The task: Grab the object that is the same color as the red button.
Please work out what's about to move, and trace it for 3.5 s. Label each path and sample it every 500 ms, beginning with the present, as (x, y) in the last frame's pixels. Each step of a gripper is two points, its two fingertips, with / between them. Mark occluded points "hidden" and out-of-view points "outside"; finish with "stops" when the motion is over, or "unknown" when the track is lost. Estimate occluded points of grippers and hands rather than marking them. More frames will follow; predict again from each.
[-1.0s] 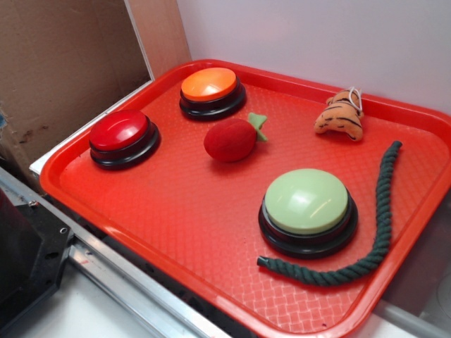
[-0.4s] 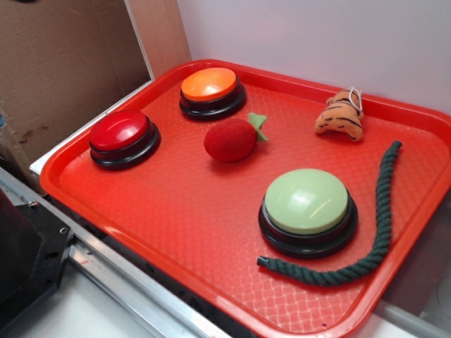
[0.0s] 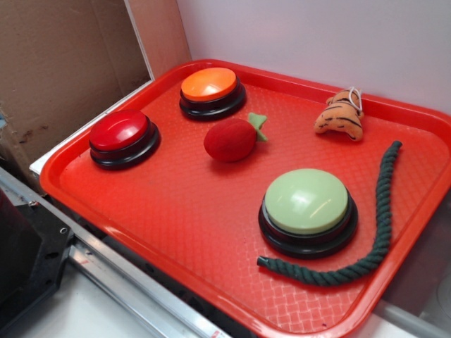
red plush strawberry: (234, 139) (234, 139) (234, 139) (234, 139) (234, 139) (234, 142) (232, 150) (230, 118)
robot's right gripper: outside (202, 14)/(250, 33) (215, 59)/(255, 78) (198, 89)/(233, 112) (198, 102)/(229, 127) (203, 130)/(230, 157) (218, 158)/(242, 182) (219, 139)/(240, 158)

